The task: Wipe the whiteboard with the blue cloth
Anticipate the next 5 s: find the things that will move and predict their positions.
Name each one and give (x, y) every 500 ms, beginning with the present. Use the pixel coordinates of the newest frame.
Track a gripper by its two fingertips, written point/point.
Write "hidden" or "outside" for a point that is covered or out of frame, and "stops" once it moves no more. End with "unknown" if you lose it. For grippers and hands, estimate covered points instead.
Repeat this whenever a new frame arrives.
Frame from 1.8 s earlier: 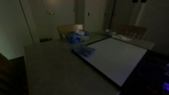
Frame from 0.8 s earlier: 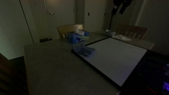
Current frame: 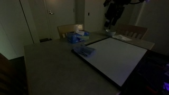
blue cloth: (85, 51) (85, 51) (85, 51) (85, 51) (84, 51) (83, 52) (82, 53) (82, 53) (84, 52) (87, 51) (92, 49)
gripper: (112, 24)/(106, 26) (104, 33)/(98, 35) (95, 41)/(89, 43) (90, 46)/(84, 49) (87, 50)/(82, 54) (85, 52)/(83, 53) (82, 54)/(81, 54) (82, 54)/(82, 54) (84, 54)/(83, 54) (87, 53)/(87, 53) (93, 51)/(92, 51)

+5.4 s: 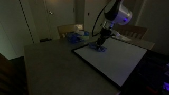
blue cloth: (97, 47) (98, 47) (100, 46) (103, 44) (106, 43) (110, 42) (114, 41) (117, 40) (118, 39) (119, 39) (123, 40)
gripper: (98, 49)/(98, 49) (98, 48)/(98, 49) (101, 47)/(100, 47) (104, 46)/(103, 46) (107, 44)/(106, 44) (109, 43)/(109, 43) (115, 42)/(114, 42) (118, 41)/(117, 41) (120, 39)/(119, 40) (120, 39)/(119, 40) (124, 41)/(123, 41)

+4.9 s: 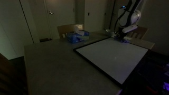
blue cloth: (122, 40) (127, 42) (126, 43) (124, 44) (122, 45) (119, 46) (117, 47) (115, 48) (113, 49) (112, 49) (109, 49)
gripper: (122, 40)/(121, 40) (127, 42)/(126, 42) (126, 43)/(125, 44) (124, 45)/(124, 45) (121, 46)/(121, 47) (119, 47)/(118, 47) (117, 47)/(116, 48) (115, 48)/(114, 49) (112, 50)/(111, 50) (112, 50)/(111, 50) (109, 50)/(108, 51)

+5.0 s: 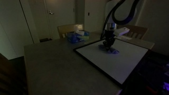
blue cloth: (109, 49) (105, 50) (101, 52) (97, 54) (92, 57) (88, 60) (83, 60) (85, 67) (88, 68) (90, 64) (92, 60)
gripper: (109, 50)/(108, 51) (106, 51)/(105, 51) (102, 52)/(101, 53) (97, 55)/(96, 55) (92, 58)/(92, 58) (89, 61)/(88, 62) (82, 58)/(81, 59) (80, 67)/(79, 68) (89, 65)/(87, 65) (85, 66)/(84, 66) (92, 59)/(92, 59)

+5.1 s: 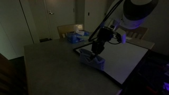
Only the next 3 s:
blue cloth: (92, 60) (96, 66) (102, 70) (97, 63) (99, 66) (100, 66) (100, 66)
gripper: (92, 59)/(91, 59) (94, 63)/(93, 63) (103, 69)/(102, 70) (98, 62)/(97, 62) (100, 67)/(99, 67) (102, 66)/(101, 66) (102, 66)/(102, 67)

